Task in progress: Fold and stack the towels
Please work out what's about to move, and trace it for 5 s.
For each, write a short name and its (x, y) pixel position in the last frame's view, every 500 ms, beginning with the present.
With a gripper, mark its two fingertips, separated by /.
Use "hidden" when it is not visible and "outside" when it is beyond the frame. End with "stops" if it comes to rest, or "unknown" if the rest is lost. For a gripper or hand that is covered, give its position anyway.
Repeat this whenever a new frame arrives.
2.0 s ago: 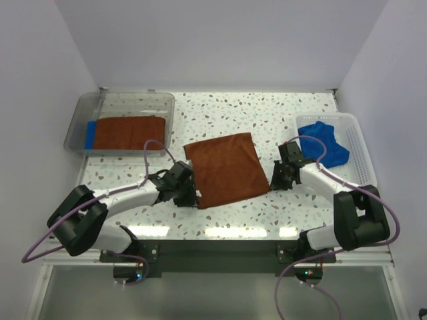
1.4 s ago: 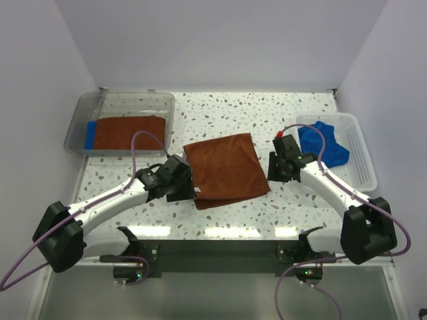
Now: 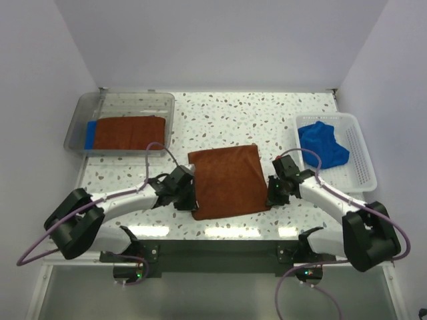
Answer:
brown towel with white tag: (228, 182) (226, 186) (226, 186) (229, 184) (229, 184) (229, 184) (229, 184) (229, 184) (229, 184) (228, 182) (224, 166)
robot's left gripper: (195, 209)/(197, 209) (184, 167)/(196, 168) (190, 161)/(192, 161) (183, 161)/(189, 162) (187, 136)/(200, 144) (197, 145)/(203, 152) (197, 148)/(202, 153) (197, 148)/(201, 154) (193, 150)/(196, 154) (194, 152)/(194, 152) (189, 143)/(189, 143)
robot's right gripper: (265, 204)/(267, 204) (258, 162)/(265, 162) (251, 154)/(253, 154) (256, 154)/(259, 154) (256, 143)/(265, 138) (255, 149)/(259, 143) (255, 151)/(258, 147) (257, 150)/(257, 149) (257, 150)/(257, 150) (257, 150)/(257, 150) (256, 128)/(256, 128)

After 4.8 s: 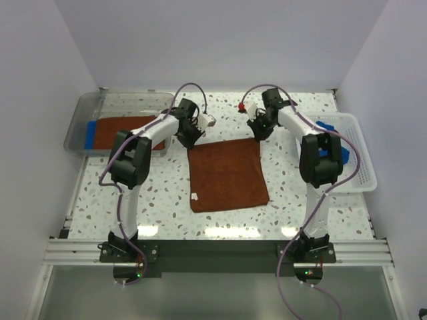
brown towel with white tag: (227, 176) (220, 145) (229, 144) (225, 154) (223, 161) (223, 163) (224, 167) (225, 172) (227, 175) (230, 175) (232, 175)
robot's left gripper: (191, 148)/(191, 148) (181, 117)/(181, 117) (177, 126)/(177, 126) (183, 132)/(183, 132) (185, 128)/(185, 128) (184, 141)/(184, 141) (183, 163)/(183, 163) (186, 172)/(186, 172) (188, 182)/(188, 183) (180, 185)/(194, 190) (195, 165)/(206, 167)
robot's right gripper: (257, 139)/(257, 139) (262, 118)/(262, 118) (278, 130)/(278, 130) (266, 134)/(266, 134) (259, 130)/(259, 130) (264, 139)/(264, 139) (263, 163)/(263, 163) (265, 166)/(265, 166) (265, 171)/(266, 171) (264, 178)/(270, 172) (258, 166)/(263, 165)

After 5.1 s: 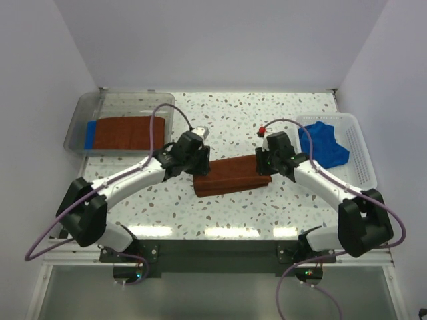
robot's left gripper: (201, 168)/(210, 170) (195, 198)/(201, 199) (206, 175)/(212, 175) (198, 179)/(198, 179) (186, 177)/(195, 176) (198, 183)/(203, 183) (189, 192)/(199, 192) (198, 170)/(205, 169) (192, 170)/(202, 170) (151, 152)/(172, 146) (138, 171)/(159, 164)
robot's right gripper: (257, 170)/(262, 169) (256, 181)/(261, 180) (256, 176)/(261, 175) (266, 184)/(270, 184) (266, 170)/(270, 171) (255, 161)/(258, 161) (253, 159)/(257, 159) (255, 183)/(259, 183) (257, 186)/(263, 186) (208, 181)/(222, 172) (191, 194)/(200, 183)

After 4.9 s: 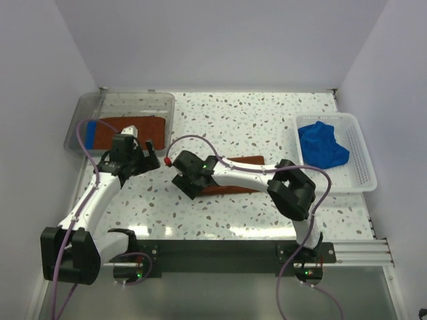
brown towel with white tag: (230, 176) (230, 177) (231, 177) (229, 177) (228, 177) (226, 175) (186, 144) (156, 130) (145, 130) (136, 134) (134, 135)
robot's left gripper: (138, 169)/(159, 163) (138, 172)/(159, 166) (148, 173)/(167, 165) (178, 182)/(194, 172) (193, 184)/(206, 176) (199, 174)/(200, 174) (170, 125)/(171, 125) (128, 118)/(129, 118) (110, 119)/(110, 119) (94, 132)/(113, 130) (98, 126)/(122, 121)
robot's right gripper: (191, 194)/(200, 183) (198, 191)/(198, 190) (201, 191)/(201, 190) (199, 186)/(200, 186) (199, 187)/(199, 186) (196, 188)/(200, 184) (207, 190)/(223, 174) (221, 195)/(238, 178) (225, 197)/(240, 180) (232, 188)/(249, 172) (278, 143)/(304, 142)

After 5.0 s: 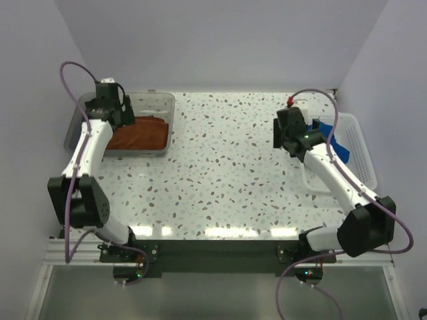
blue towel: (322, 146) (320, 147) (310, 132) (247, 153) (220, 167) (220, 175) (222, 178) (228, 172) (227, 166) (215, 184) (214, 185)
robot's left gripper: (102, 126)/(126, 121) (125, 152)/(148, 148) (130, 149)/(152, 147) (132, 151)/(154, 150) (149, 154)/(169, 155) (181, 168)/(197, 170) (188, 171)/(199, 172) (189, 171)/(190, 171) (183, 198)/(183, 198) (186, 204)/(198, 205) (204, 175)/(221, 177)
robot's right gripper: (284, 141)/(309, 142) (308, 145)/(323, 152) (310, 124)/(310, 124) (252, 104)/(252, 104) (231, 189)/(243, 180) (237, 170)/(248, 165) (229, 180)/(239, 176) (268, 163)/(268, 163) (273, 121)/(273, 121) (236, 132)/(248, 129) (259, 144)/(270, 144)

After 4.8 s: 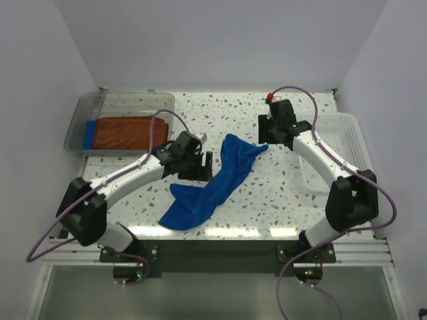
robot's left gripper: (196, 179)/(213, 180) (214, 160)/(229, 161) (222, 158)/(223, 158) (195, 158)/(195, 158) (198, 192)/(207, 194) (193, 157)/(209, 159) (199, 156)/(211, 159) (194, 148)/(196, 148) (185, 139)/(200, 140) (197, 148)/(207, 149) (208, 147)/(211, 148)
robot's right gripper: (259, 139)/(270, 139) (261, 148)/(272, 150) (261, 149)/(262, 150) (266, 136)/(266, 136) (268, 160)/(271, 160) (267, 154)/(276, 154) (264, 153)/(272, 153) (266, 148)/(266, 148) stops

